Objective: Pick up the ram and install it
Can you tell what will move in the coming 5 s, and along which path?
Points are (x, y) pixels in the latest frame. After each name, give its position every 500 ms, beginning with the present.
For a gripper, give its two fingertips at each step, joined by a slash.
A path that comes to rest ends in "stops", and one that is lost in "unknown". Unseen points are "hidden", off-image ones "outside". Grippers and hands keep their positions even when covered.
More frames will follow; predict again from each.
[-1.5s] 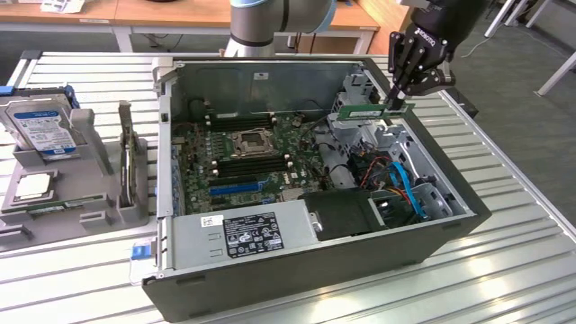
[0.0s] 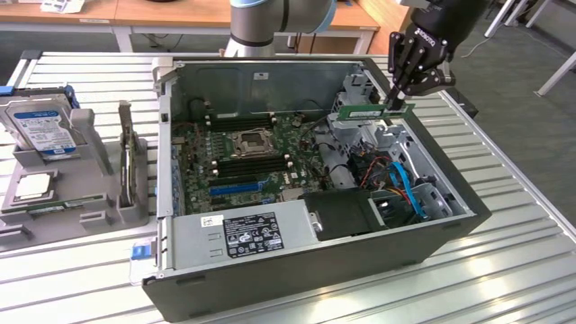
green RAM stick: (376, 112) (366, 112) (355, 113) (345, 114) (334, 114) (322, 115) (310, 115) (300, 116) (291, 116) (284, 117) (276, 118)
gripper: (391, 107)/(392, 108) (385, 108)/(385, 108) (375, 108)/(375, 109) (362, 109)/(362, 110) (350, 109)/(350, 110) (338, 110)/(338, 111) (326, 111)/(327, 112) (316, 112)/(317, 112) (306, 112)/(306, 113) (297, 113)/(297, 114) (289, 113)/(290, 114)

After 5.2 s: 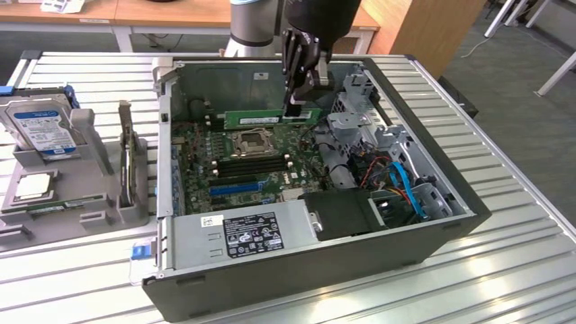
green RAM stick: (273, 118) (272, 116) (271, 115) (270, 113) (268, 111) (267, 108) (265, 105) (264, 104) stops
gripper: (289, 113)/(289, 114) (289, 112)/(289, 113) (287, 110)/(288, 111) (286, 108)/(286, 109) (284, 106)/(284, 106) (282, 102)/(283, 103) (281, 100)/(281, 100) (279, 98)/(280, 99) stops

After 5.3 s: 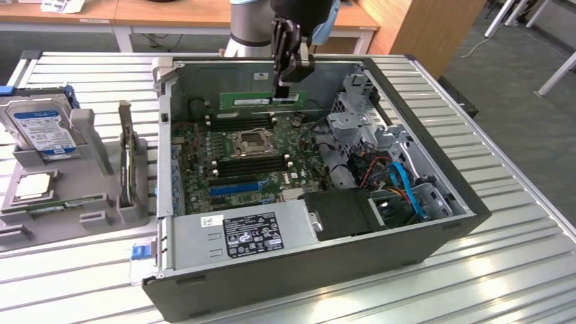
green RAM stick: (263, 101) (262, 102) (262, 104) (262, 106) (261, 109) (260, 112) (260, 114) (260, 116) (260, 118) stops
gripper: (278, 96)/(279, 96) (278, 96)/(279, 97) (278, 98)/(278, 99) (277, 101)/(277, 102) (276, 105)/(276, 106) (275, 108)/(276, 108) (275, 110)/(275, 111) (274, 113)/(275, 113) (274, 115)/(274, 116) stops

